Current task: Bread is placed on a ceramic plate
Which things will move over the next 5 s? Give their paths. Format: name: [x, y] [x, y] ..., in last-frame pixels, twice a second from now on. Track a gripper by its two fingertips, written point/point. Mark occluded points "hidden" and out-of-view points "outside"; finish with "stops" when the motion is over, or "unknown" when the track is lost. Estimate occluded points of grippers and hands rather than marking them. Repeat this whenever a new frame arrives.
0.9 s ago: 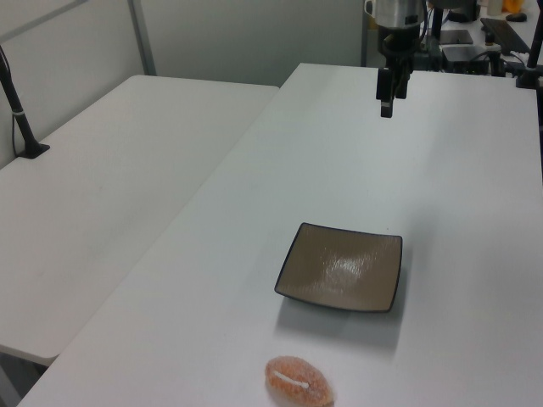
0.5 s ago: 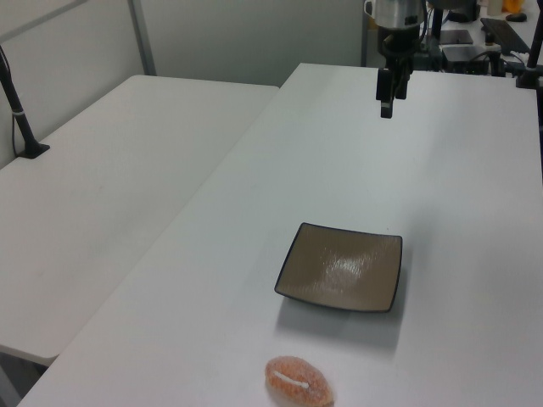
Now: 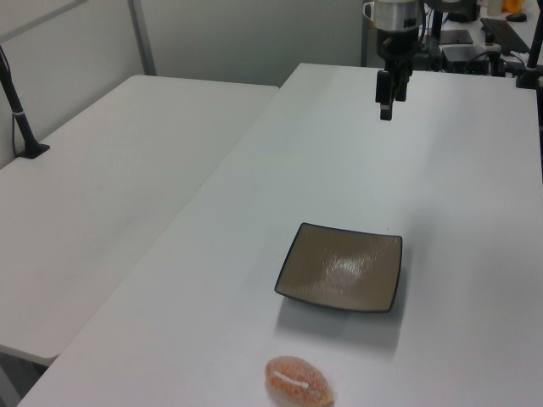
oval bread roll: [299, 382] [299, 382] [299, 382] [299, 382] [299, 382] [299, 382] [299, 382] [299, 382] [295, 380] [283, 348] [296, 269]
gripper: [400, 101]/[386, 119] [395, 103]/[382, 121] [384, 115]/[368, 131] [360, 190]/[345, 210] [347, 259]/[335, 287] [322, 304]/[309, 339] [298, 336]/[282, 374] [299, 353]/[284, 394] [290, 368]/[284, 385] [275, 343]/[270, 353] [290, 259]/[285, 268]

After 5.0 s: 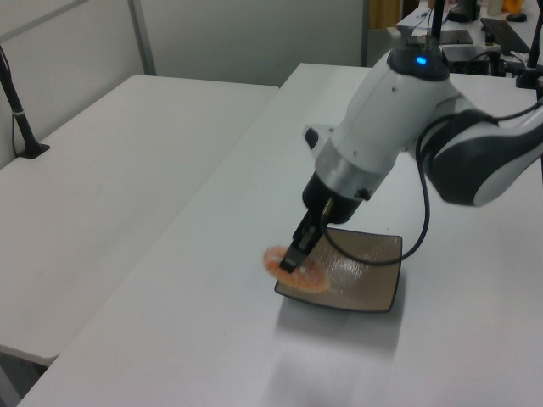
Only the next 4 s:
oval bread roll: [296, 269] [331, 259] [347, 267] [347, 275] stops
gripper: [290, 260]/[285, 268] [330, 239]/[327, 248] [346, 255]/[340, 274] [347, 242]/[336, 277] [359, 201]/[345, 234] [409, 136]/[406, 167] [418, 106]/[409, 132] [409, 91]/[397, 108] [409, 89]/[397, 106]

